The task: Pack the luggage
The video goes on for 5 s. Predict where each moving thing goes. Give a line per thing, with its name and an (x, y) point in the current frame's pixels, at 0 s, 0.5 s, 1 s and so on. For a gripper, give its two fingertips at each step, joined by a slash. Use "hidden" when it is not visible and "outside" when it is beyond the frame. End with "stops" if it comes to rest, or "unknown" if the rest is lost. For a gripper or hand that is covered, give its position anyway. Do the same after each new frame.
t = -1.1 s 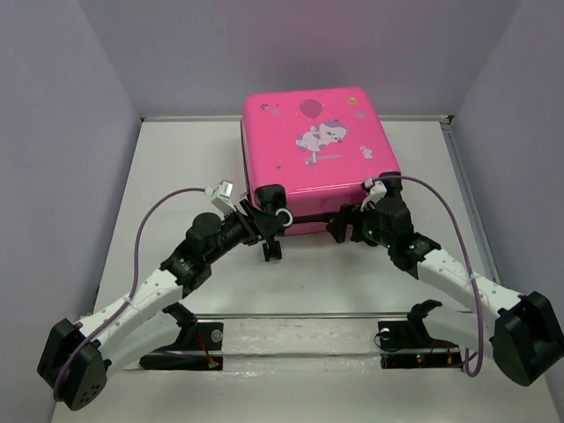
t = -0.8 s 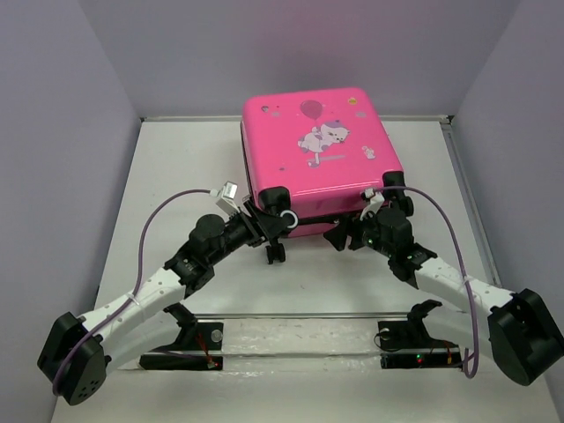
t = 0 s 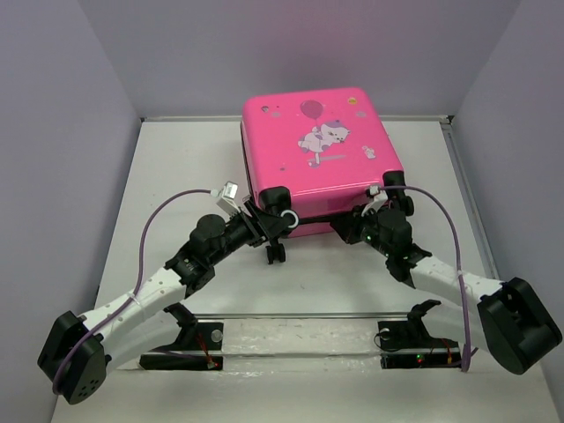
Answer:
pink hard-shell suitcase: (319, 163) (320, 159) (319, 152) (314, 157) (308, 162) (303, 164) (300, 165) (299, 165) (299, 165) (302, 162) (308, 156)
robot's left gripper: (281, 223)/(290, 219) (298, 217)/(307, 212) (276, 200)/(285, 193) (268, 192)/(275, 184) (284, 223)/(293, 215) (275, 218)/(283, 211) (272, 219)/(280, 211) (256, 223)/(267, 215) (251, 219)/(261, 210) (238, 226)/(245, 223) (251, 246)/(261, 244)
robot's right gripper: (331, 220)/(332, 220) (296, 228)/(296, 228) (256, 213)/(256, 213) (234, 206)/(242, 208) (257, 252)/(275, 248) (272, 252)/(294, 243) (252, 233)/(277, 218) (247, 233)/(269, 216) (246, 225)/(260, 215) (255, 218)/(270, 209) (265, 211)/(279, 203)

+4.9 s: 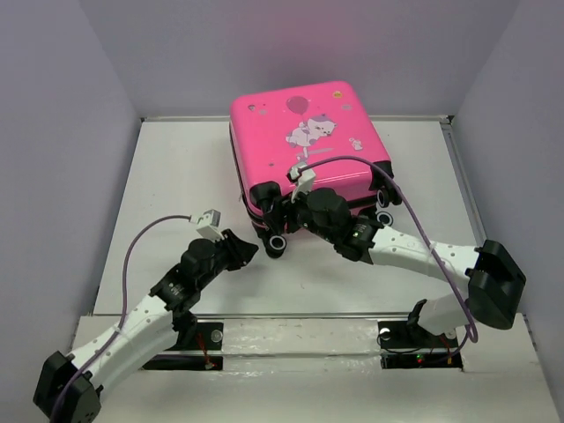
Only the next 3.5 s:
pink hard-shell suitcase: (308, 156) (308, 156) (309, 155) (309, 154) (316, 164) (316, 166) (308, 171) (308, 171)
robot's left gripper: (250, 246)/(255, 245) (256, 228)/(268, 227) (265, 220)/(269, 220) (264, 221)/(264, 221) (249, 217)/(249, 217) (211, 192)/(234, 179) (180, 192)/(206, 184) (173, 186)/(201, 186)
robot's right gripper: (265, 211)/(280, 202) (264, 212)/(279, 203) (262, 213)/(276, 204) (264, 214)/(278, 206) (286, 232)/(300, 223) (271, 233)/(285, 224) (250, 245)/(274, 229) (344, 205)/(367, 191)

